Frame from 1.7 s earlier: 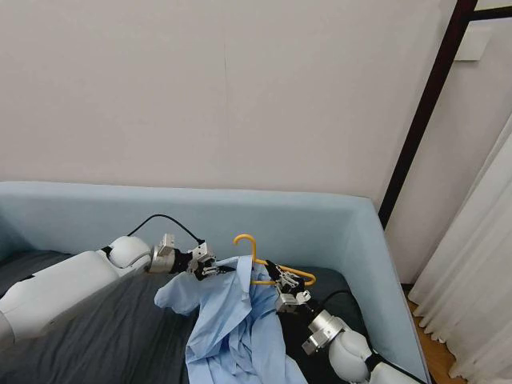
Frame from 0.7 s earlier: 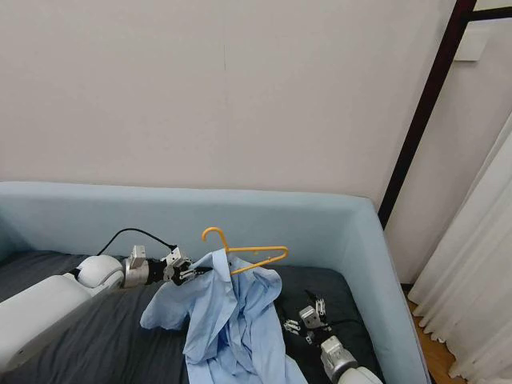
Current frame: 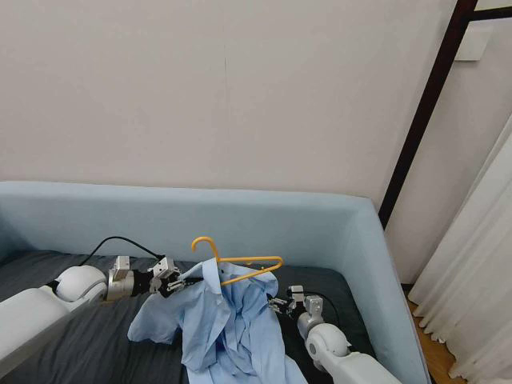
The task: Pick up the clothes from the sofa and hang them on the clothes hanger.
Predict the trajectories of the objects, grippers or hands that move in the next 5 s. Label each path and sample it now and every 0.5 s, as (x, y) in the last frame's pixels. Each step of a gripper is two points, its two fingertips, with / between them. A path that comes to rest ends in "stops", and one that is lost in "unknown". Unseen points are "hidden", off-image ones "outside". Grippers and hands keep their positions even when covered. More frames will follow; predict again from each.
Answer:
light blue shirt: (224, 329) (220, 330) (215, 331) (216, 332) (219, 327) (222, 318) (226, 306) (238, 290) (260, 271) (262, 270) (254, 274)
orange plastic hanger: (220, 270) (212, 274) (205, 277) (201, 280) (196, 282) (198, 278) (212, 261) (231, 235) (251, 207) (249, 204) (240, 207)
robot's left gripper: (200, 277)/(201, 278) (194, 282)/(194, 283) (184, 284)/(184, 284) (181, 288)/(181, 288) (176, 288)/(176, 289) (170, 287)/(171, 288) (194, 260)/(194, 261) (206, 248)/(206, 248) (228, 210)/(228, 211) (225, 210)/(225, 210) (214, 211)/(214, 212)
robot's right gripper: (292, 292)/(269, 293) (279, 291)/(265, 291) (270, 294)/(267, 294) (276, 282)/(276, 282) (275, 262)/(275, 262) (274, 237)/(274, 237) (273, 228)/(273, 228) (261, 224)/(260, 224) (260, 248)/(260, 248) (276, 261)/(269, 266) (301, 260)/(276, 279)

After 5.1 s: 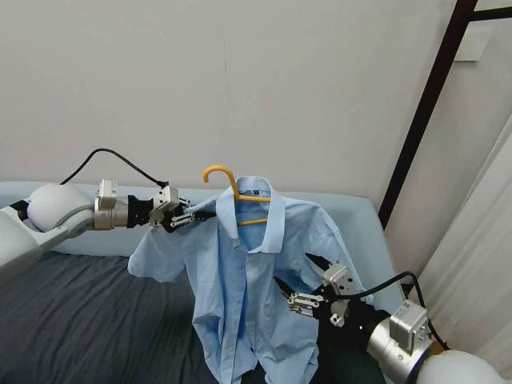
light blue shirt: (252, 274) (258, 282) (262, 290) (280, 298) (284, 302) (288, 305) (286, 303) (286, 299) (296, 283) (306, 268) (317, 261)
orange plastic hanger: (238, 208) (251, 224) (257, 234) (271, 248) (279, 255) (283, 261) (282, 254) (284, 244) (298, 218) (312, 192) (322, 178)
robot's left gripper: (213, 213)/(213, 213) (226, 228)/(226, 229) (231, 236)/(231, 236) (244, 247)/(244, 248) (253, 253)/(253, 254) (258, 256)/(258, 256) (256, 255)/(256, 256) (242, 224)/(242, 245) (226, 193)/(235, 228) (218, 189)/(245, 213) (255, 165)/(288, 177)
robot's right gripper: (308, 257)/(279, 277) (322, 232)/(287, 250) (319, 222)/(286, 245) (338, 223)/(318, 255) (339, 244)/(325, 269) (322, 264)/(318, 271) (317, 267)/(315, 270) (320, 255)/(319, 257) (330, 237)/(328, 239) (345, 218)/(342, 219) (350, 196)/(348, 197)

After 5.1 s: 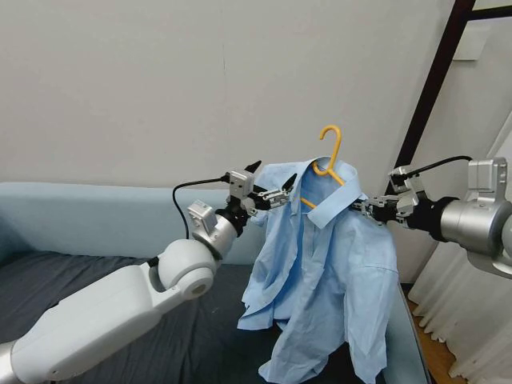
light blue shirt: (320, 266) (320, 260) (321, 260) (320, 264) (332, 251) (345, 238) (354, 229) (350, 205) (375, 163) (408, 164) (433, 165)
orange plastic hanger: (321, 184) (322, 178) (323, 178) (321, 182) (335, 168) (349, 153) (359, 143) (362, 121) (402, 69) (450, 63) (484, 58)
robot's left gripper: (261, 164)/(294, 175) (279, 175)/(302, 183) (294, 181)/(297, 182) (302, 184)/(302, 184) (271, 196)/(282, 200) (207, 235)/(239, 244) (159, 298)/(196, 298) (160, 316)/(198, 312) (160, 317)/(199, 312) (154, 317)/(194, 313) (154, 314)/(194, 310)
robot's right gripper: (349, 199)/(347, 199) (351, 193)/(348, 194) (352, 193)/(349, 194) (350, 198)/(347, 199) (349, 199)/(347, 200) (373, 158)/(370, 158) (384, 159)/(382, 159) (379, 134)/(376, 134) (421, 73)/(418, 73) (473, 72)/(469, 73) outside/(510, 64)

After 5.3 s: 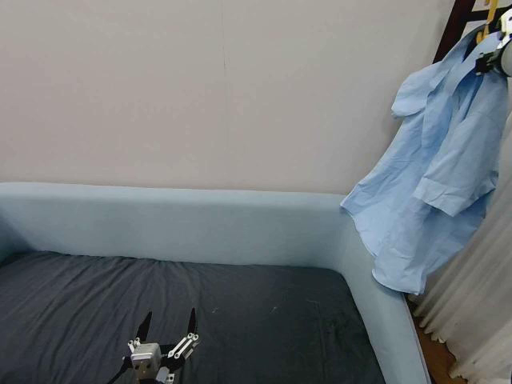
light blue shirt: (434, 162) (434, 160) (430, 157) (433, 163) (427, 166) (420, 167) (413, 159) (417, 153) stops
orange plastic hanger: (473, 52) (463, 48) (462, 43) (473, 54) (465, 58) (457, 61) stops
robot's left gripper: (151, 315)/(191, 311) (150, 315)/(189, 311) (142, 314)/(182, 309) (131, 308)/(173, 303) (127, 309)/(169, 303) (125, 310)/(166, 303) (127, 310)/(169, 304) (133, 313)/(174, 307) (136, 315)/(176, 310) (136, 320)/(177, 315) (141, 323)/(181, 319)
robot's right gripper: (496, 57)/(491, 58) (483, 46)/(478, 47) (480, 41)/(476, 42) (489, 55)/(486, 55) (474, 54)/(470, 54) (465, 63)/(462, 63) (456, 56)/(430, 58) (432, 64)/(392, 64) (367, 145)/(335, 145) (400, 240)/(364, 244) (421, 304)/(377, 305)

